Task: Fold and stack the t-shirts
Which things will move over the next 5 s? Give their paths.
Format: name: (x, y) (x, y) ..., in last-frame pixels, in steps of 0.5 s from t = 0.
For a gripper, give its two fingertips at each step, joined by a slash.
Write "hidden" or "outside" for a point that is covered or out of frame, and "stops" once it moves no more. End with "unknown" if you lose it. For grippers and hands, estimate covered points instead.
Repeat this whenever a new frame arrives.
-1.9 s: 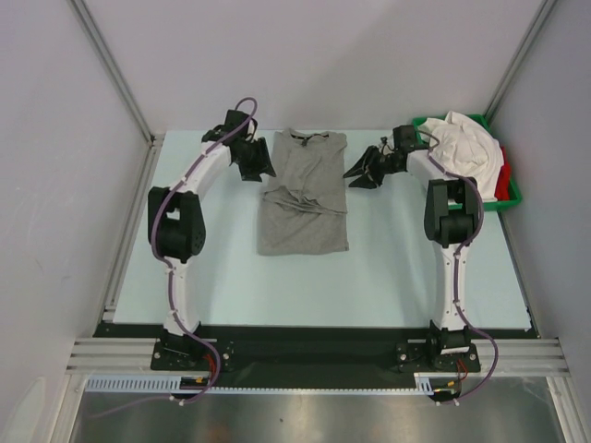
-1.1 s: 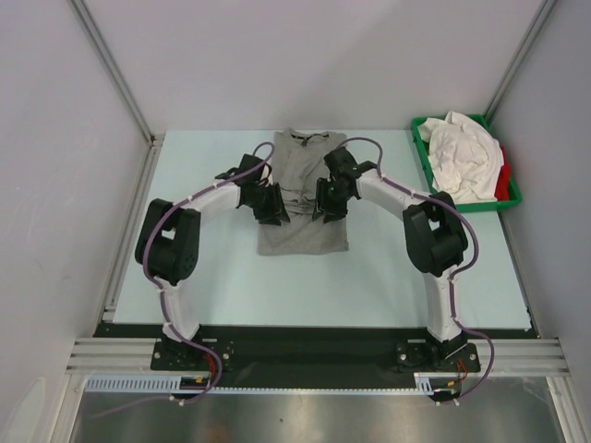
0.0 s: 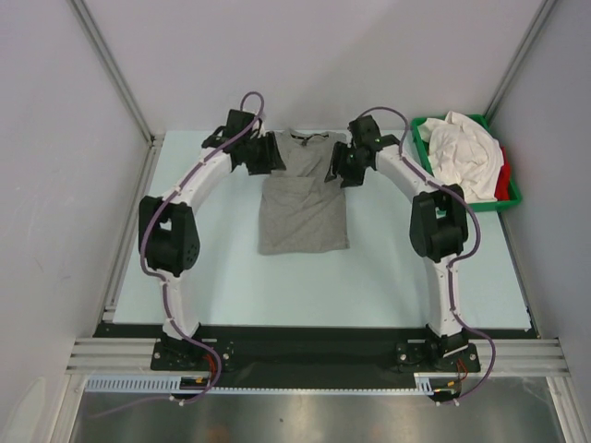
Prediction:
grey t-shirt: (305, 194) (305, 194) (305, 194) (305, 194) (309, 200) (314, 207) stops
robot's left gripper: (271, 172)/(284, 169) (255, 217)/(270, 213) (257, 242)/(271, 237) (261, 247)/(273, 242) (269, 256)/(272, 255) (260, 214)/(275, 211) (268, 204)/(282, 200) (275, 197)/(286, 193) (279, 192)/(290, 188) (286, 193)/(291, 191) (289, 190)/(289, 190)
robot's right gripper: (327, 181)/(341, 186) (340, 225)/(352, 230) (337, 234)/(348, 238) (339, 243)/(343, 245) (352, 266)/(352, 266) (353, 225)/(361, 228) (348, 192)/(354, 194) (344, 182)/(350, 185) (343, 186)/(348, 188) stops

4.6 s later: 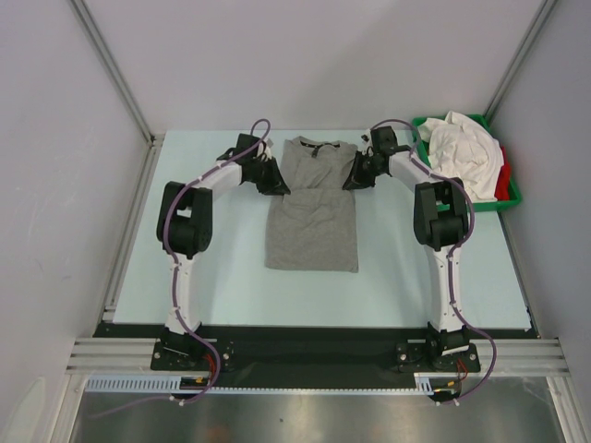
grey t-shirt: (314, 207) (315, 207) (315, 207) (315, 207) (315, 207) (315, 207) (315, 207) (315, 207) (315, 207) (317, 217) (321, 226)
robot's left gripper: (288, 193)/(290, 193) (290, 187)/(290, 187) (292, 185)/(293, 185) (280, 189)/(285, 187) (256, 182)/(272, 177) (256, 265)/(269, 254) (262, 275)/(271, 260) (269, 268)/(275, 256) (270, 266)/(273, 259) (269, 274)/(269, 274) (276, 275)/(276, 275)
robot's right gripper: (344, 188)/(344, 188) (346, 184)/(346, 184) (350, 183)/(350, 183) (349, 185)/(349, 185) (366, 177)/(382, 185) (353, 246)/(365, 258) (355, 265)/(363, 281) (353, 260)/(357, 273) (352, 262)/(354, 269) (360, 279)/(360, 279) (375, 284)/(375, 284)

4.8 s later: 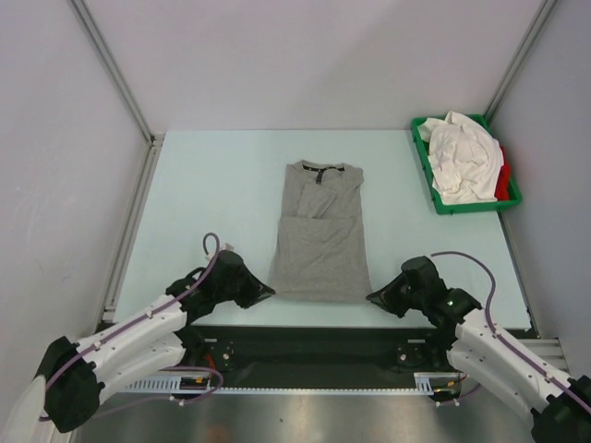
grey t-shirt: (321, 234) (321, 208) (322, 202) (323, 196) stops
robot's left gripper: (272, 291)/(272, 291) (280, 196)/(280, 196) (282, 158)/(282, 158) (290, 160)/(290, 160) (277, 162)/(286, 154) (292, 158)/(296, 155) (298, 217)/(301, 215) (290, 200)/(296, 197) (289, 221)/(293, 219) (296, 190)/(301, 185) (295, 197)/(299, 193)
robot's right gripper: (369, 298)/(369, 298) (366, 204)/(366, 204) (359, 164)/(359, 164) (365, 170)/(365, 170) (362, 158)/(368, 165) (365, 156)/(371, 164) (342, 219)/(343, 221) (347, 197)/(349, 199) (354, 221)/(356, 224) (335, 185)/(336, 188) (326, 197)/(327, 200)

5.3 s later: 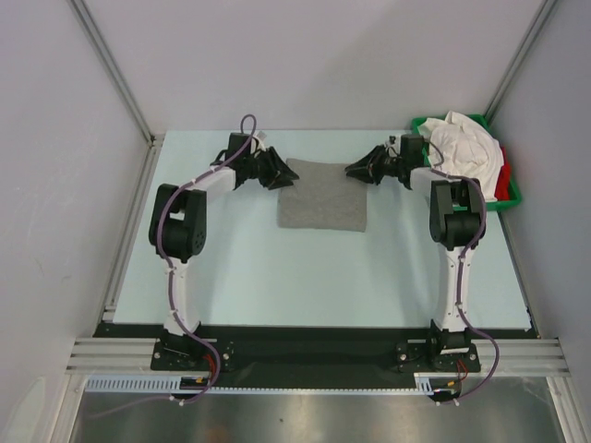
grey t-shirt: (322, 196) (322, 196) (322, 196) (322, 196) (322, 196) (308, 195) (257, 185) (209, 168) (197, 158) (195, 156) (194, 155)
robot's left gripper: (293, 183)/(299, 178) (308, 215)/(313, 210) (288, 206)/(298, 199) (276, 175)/(292, 167) (286, 179)/(300, 174) (290, 184)/(290, 184) (230, 174)/(230, 174) (177, 166)/(177, 166) (168, 140)/(168, 140) (155, 137)/(175, 129) (193, 169)/(214, 154)
robot's right gripper: (345, 170)/(347, 173) (347, 170)/(348, 174) (350, 166)/(354, 173) (356, 205)/(365, 215) (359, 221)/(368, 230) (354, 220)/(361, 228) (348, 216)/(356, 224) (341, 205)/(349, 213) (332, 206)/(340, 213) (330, 207)/(339, 214) (359, 228)/(368, 239)

